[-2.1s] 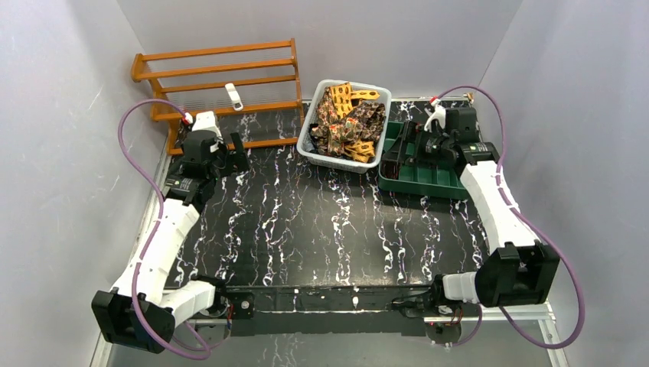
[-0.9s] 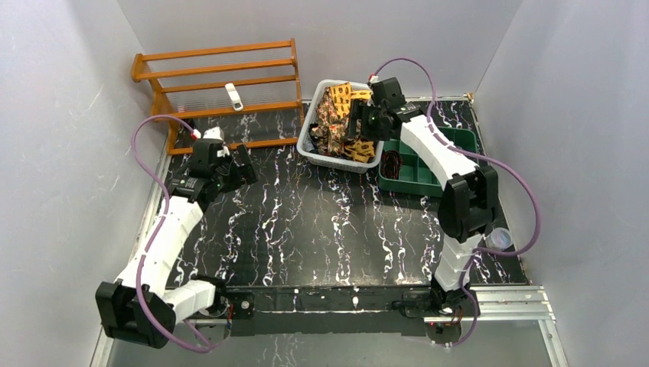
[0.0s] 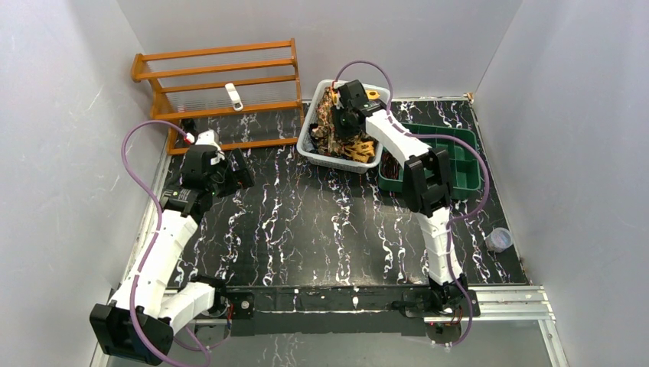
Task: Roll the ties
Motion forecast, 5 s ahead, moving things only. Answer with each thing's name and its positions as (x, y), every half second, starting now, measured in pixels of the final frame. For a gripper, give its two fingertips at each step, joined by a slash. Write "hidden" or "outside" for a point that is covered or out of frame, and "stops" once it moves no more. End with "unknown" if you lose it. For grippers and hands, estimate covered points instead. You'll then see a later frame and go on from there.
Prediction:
orange and green patterned tie: (339, 126) (343, 119) (343, 116) (345, 93) (332, 125) (342, 188) (346, 193) (346, 190) (345, 187) (345, 183) (344, 180)
robot's left gripper: (226, 185)/(253, 174) (226, 185)/(253, 174) (226, 185)/(253, 174) (228, 185)/(255, 174) (226, 184)/(253, 173) (237, 186)/(262, 175) (244, 189)/(269, 180) (250, 195)/(273, 186) stops
robot's right gripper: (335, 136)/(340, 135) (340, 107)/(340, 107) (338, 107)/(338, 107) (348, 48)/(348, 48) (317, 130)/(318, 130) (362, 228)/(366, 228) (348, 199)/(365, 198) (331, 182)/(352, 179) (329, 188)/(349, 182) (336, 187)/(338, 185) (331, 168)/(331, 168)

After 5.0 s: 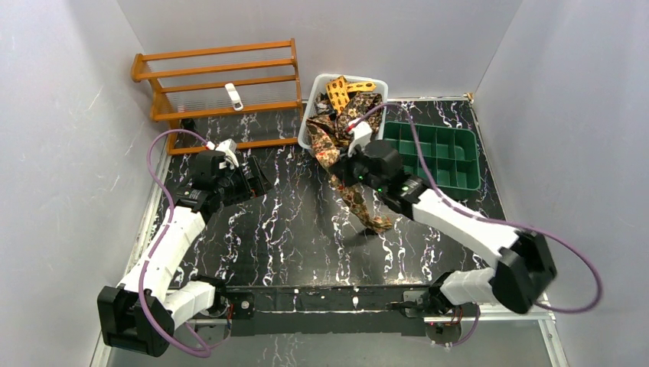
orange and green patterned tie: (344, 179) (350, 195) (357, 211) (339, 227) (339, 227) (339, 227) (339, 227) (339, 227) (339, 227) (338, 227) (324, 221)
robot's left gripper: (250, 194)/(273, 185) (250, 194)/(274, 185) (251, 194)/(274, 185) (225, 195)/(251, 182) (238, 197)/(263, 186) (245, 199)/(270, 190) (253, 206)/(276, 197) (263, 226)/(287, 217) (263, 222)/(286, 213) (257, 220)/(281, 211) (220, 211)/(247, 195)
robot's right gripper: (332, 166)/(332, 166) (371, 127)/(371, 127) (350, 149)/(350, 149) (287, 197)/(302, 194) (314, 148)/(338, 142) (318, 162)/(339, 153) (326, 166)/(348, 156) (346, 245)/(363, 236) (335, 254)/(349, 242) (335, 259)/(337, 257) (266, 225)/(272, 222)

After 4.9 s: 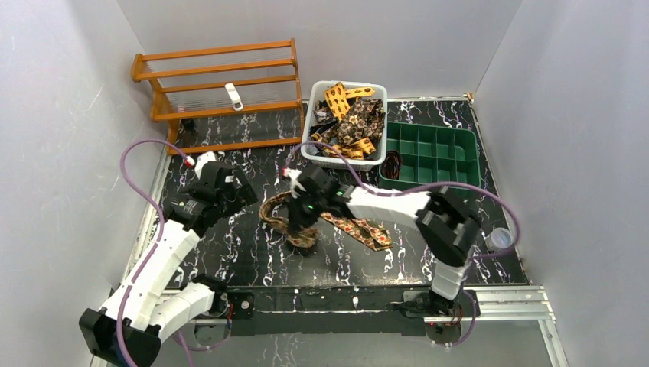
orange and green patterned tie: (324, 221) (322, 219) (324, 216) (327, 216) (346, 221) (366, 225) (368, 225) (368, 225) (362, 223) (356, 221) (356, 221)
robot's left gripper: (227, 209)/(254, 194) (225, 223)/(252, 208) (246, 242)/(270, 227) (252, 243)/(270, 233) (262, 239)/(271, 235) (290, 241)/(298, 239) (258, 219)/(281, 212) (243, 219)/(265, 206) (224, 218)/(248, 203) (210, 219)/(236, 200) (224, 229)/(248, 210)
robot's right gripper: (287, 231)/(290, 230) (278, 220)/(295, 209) (318, 210)/(337, 199) (313, 206)/(328, 192) (332, 217)/(334, 215) (377, 209)/(380, 208) (337, 206)/(349, 201) (317, 253)/(329, 240) (277, 251)/(285, 242) (266, 223)/(280, 207) (285, 223)/(294, 201)

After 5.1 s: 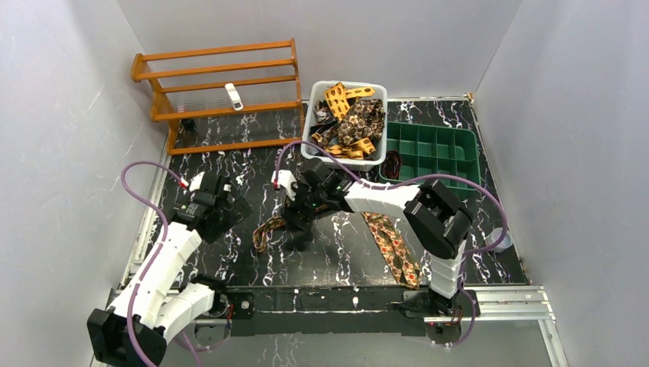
orange and green patterned tie: (356, 221) (356, 221) (358, 222) (356, 223) (353, 225) (353, 227) (353, 229) (353, 229) (353, 229) (353, 235) (352, 246)
robot's left gripper: (224, 232)/(248, 212) (224, 234)/(247, 213) (232, 236)/(255, 217) (239, 229)/(262, 213) (233, 223)/(256, 205) (236, 232)/(259, 214) (245, 231)/(267, 214) (241, 247)/(262, 227) (242, 246)/(263, 226) (237, 241)/(258, 220) (231, 224)/(254, 206)
robot's right gripper: (286, 228)/(293, 205) (278, 234)/(277, 217) (289, 229)/(289, 227) (290, 236)/(291, 236) (283, 239)/(284, 239) (291, 214)/(299, 212) (341, 227)/(353, 204) (342, 213)/(346, 186) (341, 214)/(343, 191) (332, 223)/(332, 223) (332, 239)/(332, 239)

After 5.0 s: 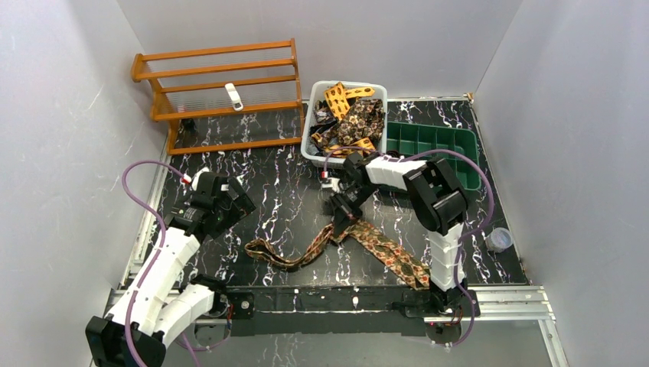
orange and green patterned tie: (352, 246) (354, 242) (357, 237) (357, 237) (354, 237) (350, 236) (349, 231) (348, 226) (348, 226) (348, 226) (349, 219)
robot's right gripper: (336, 236)/(336, 236) (337, 211)/(353, 205) (307, 230)/(314, 205) (293, 258)/(290, 237) (290, 261)/(290, 259) (271, 239)/(271, 239) (282, 221)/(284, 220) (284, 209)/(293, 205) (324, 193)/(347, 189) (356, 233)/(379, 244) (361, 230)/(384, 243)

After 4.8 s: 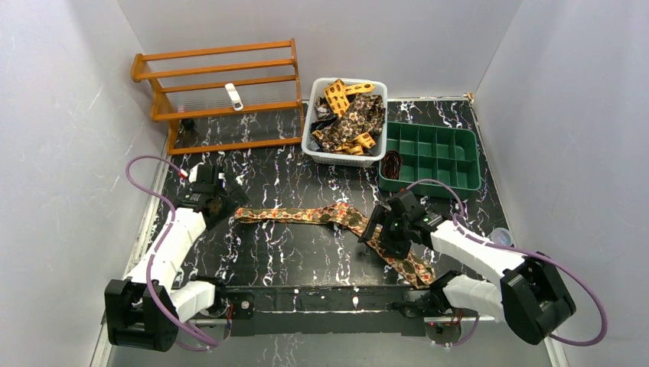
orange and green patterned tie: (348, 226) (350, 210) (352, 210) (353, 211) (349, 212) (346, 214) stops
robot's left gripper: (222, 219)/(244, 201) (222, 220)/(244, 201) (231, 226)/(247, 214) (239, 216)/(239, 216) (227, 209)/(227, 209) (222, 206)/(222, 206) (229, 213)/(229, 213) (217, 222)/(228, 217) (216, 225)/(218, 224) (212, 223)/(218, 219) (211, 218)/(222, 209)
robot's right gripper: (361, 240)/(384, 254) (377, 215)/(404, 224) (377, 201)/(403, 208) (388, 202)/(414, 212) (391, 211)/(416, 222) (396, 209)/(420, 223) (410, 210)/(433, 227) (399, 192)/(421, 206) (402, 197)/(425, 212) (405, 205)/(424, 217) (415, 211)/(435, 225)

